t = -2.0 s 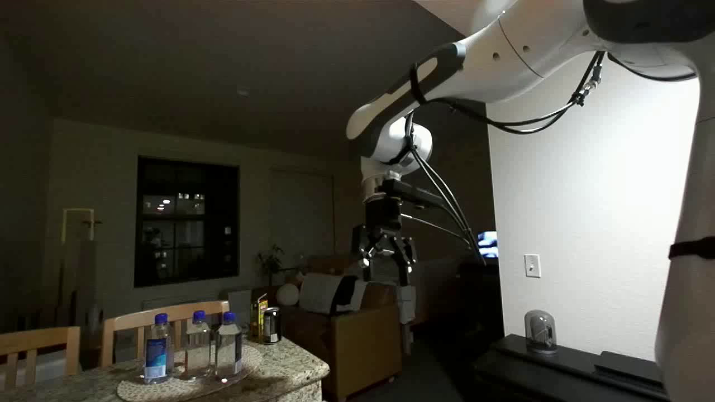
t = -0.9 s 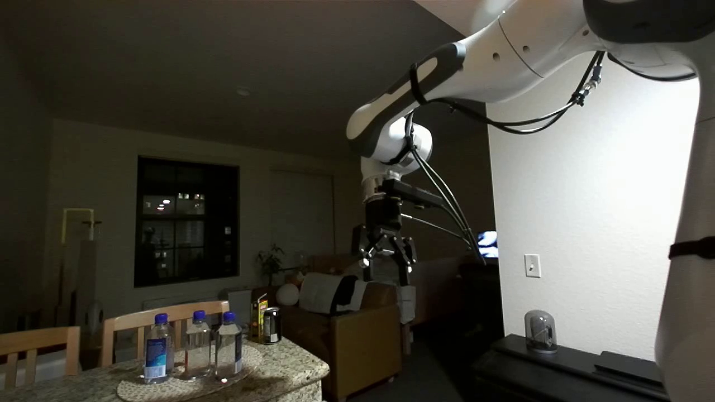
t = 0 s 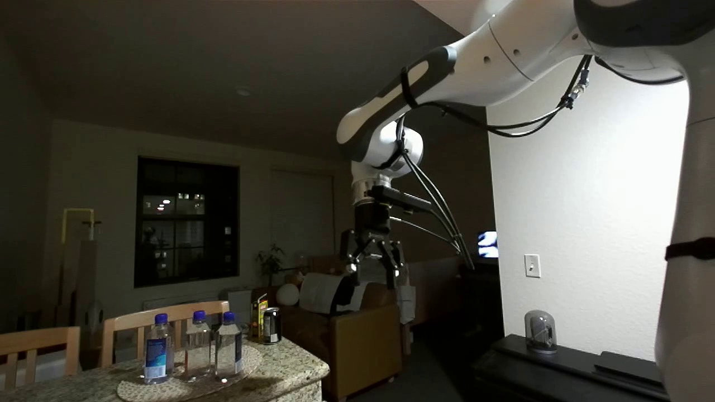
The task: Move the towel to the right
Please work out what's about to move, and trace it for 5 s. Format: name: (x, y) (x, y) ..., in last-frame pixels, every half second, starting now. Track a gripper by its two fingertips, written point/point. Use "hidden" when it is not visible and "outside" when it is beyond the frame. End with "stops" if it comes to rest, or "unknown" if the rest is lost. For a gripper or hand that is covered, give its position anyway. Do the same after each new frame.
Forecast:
gripper: (392, 289)/(358, 287) (365, 299)/(331, 299) (323, 322)/(285, 326) (261, 350)/(212, 364) (239, 388)/outside (240, 389)/outside outside outside outside outside outside

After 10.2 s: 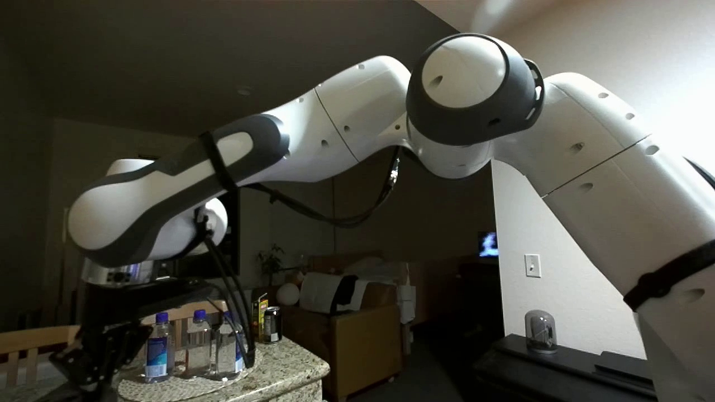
gray towel: (74, 399) (140, 383) (199, 376) (230, 378) (258, 380) (284, 381) (298, 382) (300, 382) (307, 381) (324, 382) (342, 381)
gripper: (98, 401)/outside (164, 355)/(160, 357) (219, 344)/(216, 345) (262, 357)/(260, 358) (277, 353)/(275, 354) (296, 354)/(295, 355) (310, 361)/(310, 361) (309, 367)/(308, 367) (308, 353)/(307, 353) (333, 363)/(333, 362) (353, 360)/(353, 359)

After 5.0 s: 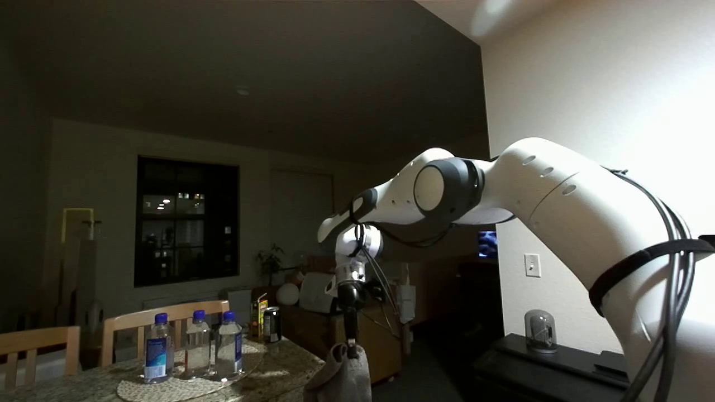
gray towel: (342, 381) (363, 395) (371, 400) stops
gripper: (353, 360)/(353, 359) (376, 343)/(374, 340) (379, 335)/(376, 330) (356, 339)/(355, 337) (310, 320)/(304, 327) (309, 316)/(295, 332) (342, 304)/(322, 326) (373, 297)/(345, 319) (387, 299)/(349, 314) (377, 302)/(338, 312) (353, 309)/(312, 314)

